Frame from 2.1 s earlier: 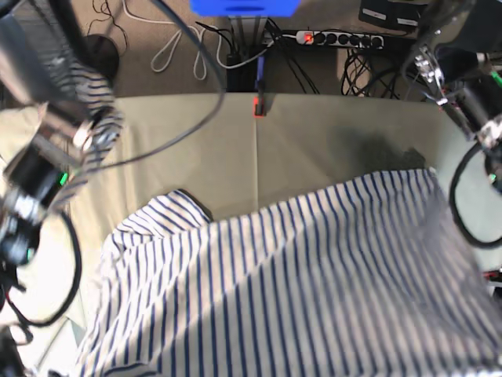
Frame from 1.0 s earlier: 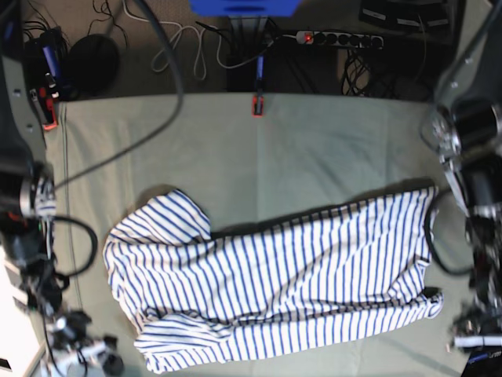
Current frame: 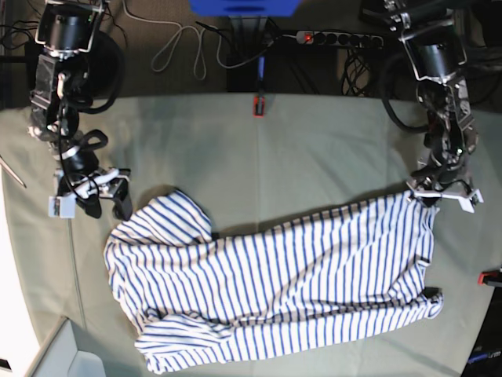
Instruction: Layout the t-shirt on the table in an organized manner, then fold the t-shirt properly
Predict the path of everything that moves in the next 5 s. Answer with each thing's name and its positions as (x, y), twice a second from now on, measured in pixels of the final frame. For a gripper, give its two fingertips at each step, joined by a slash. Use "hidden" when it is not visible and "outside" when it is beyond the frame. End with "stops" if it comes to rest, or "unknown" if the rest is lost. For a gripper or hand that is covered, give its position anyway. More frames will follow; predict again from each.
blue and white striped t-shirt: (271, 283) (271, 282) (271, 282) (273, 277) (278, 265) (277, 244) (275, 264) (270, 329) (258, 359) (261, 320) (264, 275)
robot's left gripper: (442, 186)/(425, 201) (439, 195)/(432, 202) (436, 197)/(435, 198) (436, 193)/(435, 194) (443, 176)/(442, 177) (482, 177)/(481, 178) (484, 215)/(483, 216) outside outside (451, 326)/(449, 327) (464, 196)/(463, 197)
robot's right gripper: (128, 218)/(103, 215) (142, 204)/(117, 203) (155, 220)/(132, 214) (174, 212)/(164, 210) (132, 206)/(130, 207) (87, 181)/(85, 181) (94, 231)/(92, 232) outside outside (75, 348)/(73, 348) (55, 205)/(53, 205)

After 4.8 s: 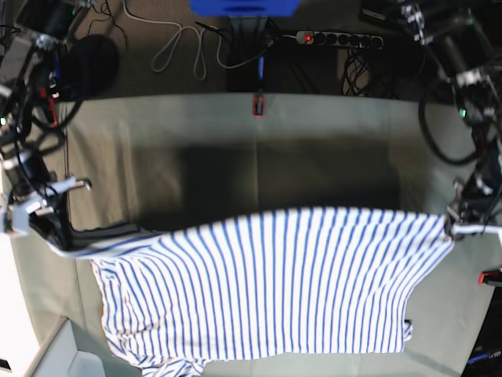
blue and white striped t-shirt: (265, 288) (261, 255) (261, 231) (261, 228) (262, 235) (264, 244) (265, 253) stops
robot's left gripper: (453, 234)/(452, 236) (492, 178)/(491, 180) (476, 141)/(476, 143) (478, 129)/(477, 131) (481, 177)/(481, 178) (473, 211)/(473, 213) (456, 226)/(455, 228) (452, 229)/(440, 250) (453, 174)/(438, 193) (442, 180)/(426, 196) (433, 185)/(431, 186)
robot's right gripper: (68, 248)/(66, 248) (62, 173)/(60, 173) (65, 148)/(63, 148) (72, 139)/(71, 139) (76, 179)/(74, 179) (106, 234)/(104, 234) (122, 244)/(121, 244) (119, 241)/(103, 242) (107, 202)/(88, 204) (109, 182)/(90, 183) (107, 190)/(88, 190)

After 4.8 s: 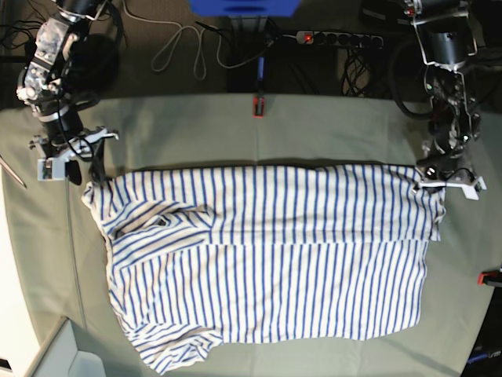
blue and white striped t-shirt: (264, 255) (264, 255) (264, 255) (262, 266) (259, 235) (260, 210) (264, 200) (265, 195) stops
robot's left gripper: (435, 183)/(428, 190) (436, 185)/(435, 186) (435, 182)/(434, 183) (460, 219)/(459, 220) (448, 162)/(447, 163) (449, 130)/(448, 130) (465, 112)/(464, 113) (471, 110)/(455, 125) (474, 113)/(457, 128) outside/(490, 167) (493, 211)/(474, 230)
robot's right gripper: (103, 180)/(84, 181) (106, 196)/(87, 195) (101, 191)/(99, 191) (67, 241)/(65, 241) (79, 155)/(78, 155) (79, 124)/(77, 124) (80, 118)/(78, 118) (81, 112)/(80, 112) (89, 108)/(71, 108) (75, 145)/(57, 145) (103, 238)/(84, 239)

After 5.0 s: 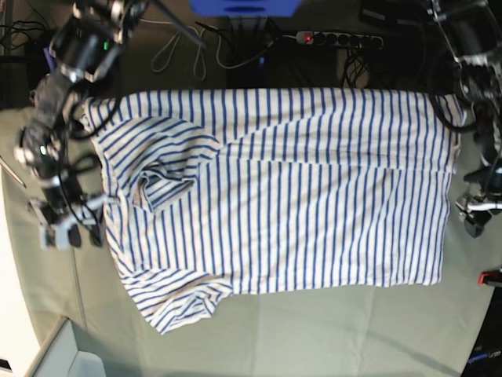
blue and white striped t-shirt: (265, 195) (265, 195) (265, 195) (265, 195) (265, 195) (266, 194) (267, 179) (267, 167) stops
robot's left gripper: (493, 211)/(474, 230) (474, 233)/(455, 251) (452, 245)/(429, 258) (447, 236)/(424, 247) (442, 229)/(423, 238) (432, 235)/(431, 236) (439, 223)/(437, 224) (450, 189)/(449, 190) (457, 173)/(439, 181) (475, 197)/(452, 208) (466, 220)/(445, 235)
robot's right gripper: (103, 238)/(84, 239) (128, 261)/(109, 261) (141, 250)/(122, 249) (138, 243)/(126, 242) (136, 241)/(128, 241) (132, 235)/(130, 234) (110, 223)/(108, 222) (107, 183)/(105, 183) (108, 174)/(105, 175) (103, 184)/(81, 186) (103, 194)/(80, 196)

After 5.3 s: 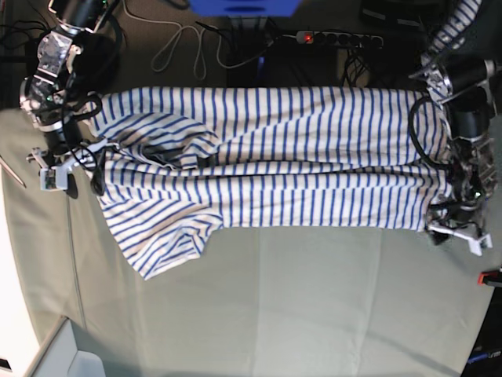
blue and white striped t-shirt: (267, 163) (267, 163) (267, 164) (267, 164) (267, 164) (270, 176) (272, 189) (272, 185) (271, 170) (270, 154) (270, 146)
robot's left gripper: (458, 226)/(437, 239) (445, 219)/(423, 230) (438, 224)/(435, 225) (439, 223)/(437, 224) (439, 223)/(437, 223) (442, 229)/(440, 230) (459, 281)/(457, 282) (457, 283)/(456, 284) (475, 247)/(473, 247) (461, 195)/(460, 195) (474, 167)/(473, 168)
robot's right gripper: (103, 192)/(80, 195) (101, 191)/(78, 194) (105, 216)/(85, 216) (118, 216)/(98, 217) (133, 218)/(121, 220) (109, 247)/(107, 247) (105, 283)/(104, 283) (96, 274)/(94, 274) (105, 240)/(103, 240) (93, 178)/(91, 178) (97, 149)/(95, 149)

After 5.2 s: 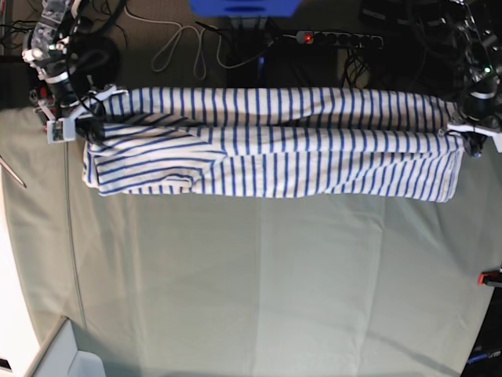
blue and white striped t-shirt: (271, 144) (272, 141) (272, 141) (272, 141) (272, 141) (272, 141) (271, 141) (270, 142) (255, 142) (237, 142) (226, 142)
robot's left gripper: (474, 150)/(472, 151) (464, 129)/(463, 130) (477, 124)/(453, 139) (482, 145)/(456, 161) (459, 143)/(432, 158) (462, 143)/(436, 158) (442, 152)/(433, 156) (438, 158)/(435, 159) (391, 166)/(386, 166) (317, 168)/(312, 167) (264, 159)/(258, 158)
robot's right gripper: (101, 140)/(99, 140) (107, 126)/(106, 126) (114, 119)/(99, 120) (115, 118)/(99, 120) stops

